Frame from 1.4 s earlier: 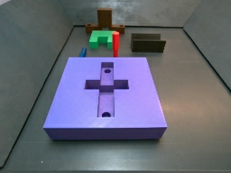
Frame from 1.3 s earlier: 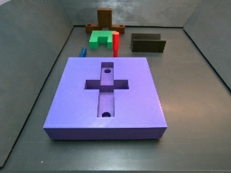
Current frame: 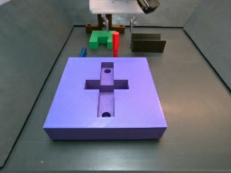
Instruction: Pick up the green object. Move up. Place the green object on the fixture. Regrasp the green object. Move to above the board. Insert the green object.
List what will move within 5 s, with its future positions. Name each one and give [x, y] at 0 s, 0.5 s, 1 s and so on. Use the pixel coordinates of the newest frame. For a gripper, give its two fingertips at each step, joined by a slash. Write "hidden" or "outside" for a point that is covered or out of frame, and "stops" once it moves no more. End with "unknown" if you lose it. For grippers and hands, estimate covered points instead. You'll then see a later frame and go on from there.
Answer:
green U-shaped block: [102, 39] [102, 39] [102, 39] [102, 39] [102, 38] [101, 39] [101, 36] [102, 25] [113, 21] [126, 18] [140, 16]
gripper: [130, 31]/[109, 32] [127, 38]/[106, 37] [122, 43]/[102, 43] [116, 45]/[107, 45] [116, 45]/[107, 44] [115, 45]/[106, 45] [115, 44]/[106, 44] [115, 28]/[106, 28] [124, 21]/[113, 21] [141, 12]/[130, 12] [156, 10]/[145, 12]

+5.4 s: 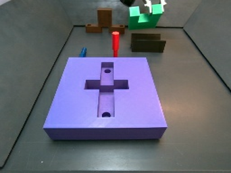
green U-shaped block: [145, 19] [150, 24] [148, 32] [147, 38] stops
gripper: [162, 12]/[150, 14] [167, 18]/[156, 19] [164, 31]/[153, 31] [173, 29]/[149, 30] [186, 9]/[159, 12] [184, 5]/[157, 10] [184, 5]/[156, 8] [185, 7]/[157, 9] [179, 14]/[155, 17] [175, 20]/[151, 23] [175, 23]/[151, 24]

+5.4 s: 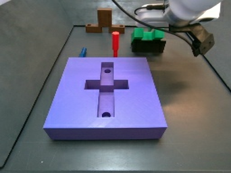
green U-shaped block: [147, 38] [147, 38] [147, 38] [147, 38] [146, 38] [146, 37] [148, 30] hidden hidden hidden hidden
gripper: [173, 28]/[150, 29] [171, 33]/[148, 33] [169, 35]/[147, 35] [163, 36]/[150, 36] [160, 36]/[150, 36] [160, 35]/[150, 35] [161, 35]/[151, 35] outside outside outside outside

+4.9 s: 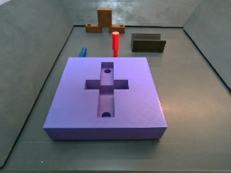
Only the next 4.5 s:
green U-shaped block: hidden hidden hidden [99, 47] [100, 54] [108, 60] [106, 63] [107, 65] [106, 70] [105, 75]
gripper: outside outside outside [137, 26]/[117, 25] [128, 47]/[109, 47] [138, 54]/[120, 55] [132, 57]/[114, 57] [133, 60]/[115, 61] [131, 66]/[114, 66] [129, 72]/[113, 72]

